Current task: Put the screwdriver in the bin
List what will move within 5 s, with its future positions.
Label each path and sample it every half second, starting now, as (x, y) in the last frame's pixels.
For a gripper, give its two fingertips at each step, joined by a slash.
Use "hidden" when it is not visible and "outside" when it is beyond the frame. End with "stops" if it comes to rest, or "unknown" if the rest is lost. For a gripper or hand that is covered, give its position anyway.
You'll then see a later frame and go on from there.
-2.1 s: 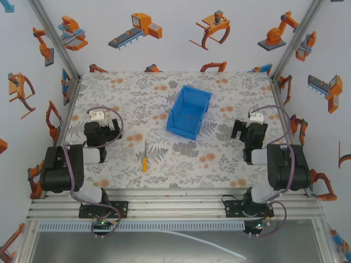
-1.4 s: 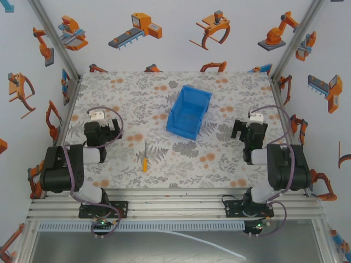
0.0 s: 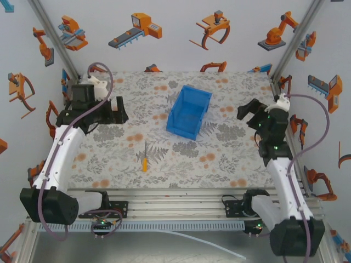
orange-handled screwdriver: (145, 157) (145, 157) (145, 157) (145, 157) (144, 157) (144, 156) (145, 138) (157, 121) (175, 109) (184, 112) (187, 115)
left gripper: (108, 121)/(127, 119) (123, 144)/(144, 145) (129, 157)/(149, 158) (132, 165)/(149, 165) (135, 165)/(146, 166) (139, 164)/(144, 164) (139, 146)/(146, 147) (150, 128)/(157, 130) (168, 116)/(174, 118) (178, 117)/(183, 119) (180, 120)/(186, 122)
right gripper: (238, 118)/(251, 127) (235, 140)/(249, 150) (234, 145)/(248, 154) (234, 144)/(248, 153) (235, 147)/(249, 156) (235, 149)/(249, 158) stops

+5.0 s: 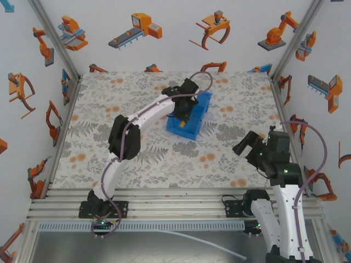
left gripper: (180, 120)/(186, 122) (181, 121)/(188, 123) (181, 122)/(189, 125) (180, 121)/(190, 125) (177, 111)/(190, 117) (152, 105)/(166, 110) (114, 119)/(131, 119) (106, 134)/(121, 132) (105, 139)/(119, 135) (106, 141)/(121, 138) (106, 141)/(121, 138)
right gripper: (233, 150)/(247, 160) (233, 150)/(247, 160) (233, 150)/(247, 160) (233, 150)/(247, 160) (234, 146)/(247, 155) (236, 140)/(249, 148) (239, 141)/(250, 148) (238, 141)/(250, 147) (234, 141)/(245, 146) (233, 136)/(245, 140) (231, 137)/(244, 141)

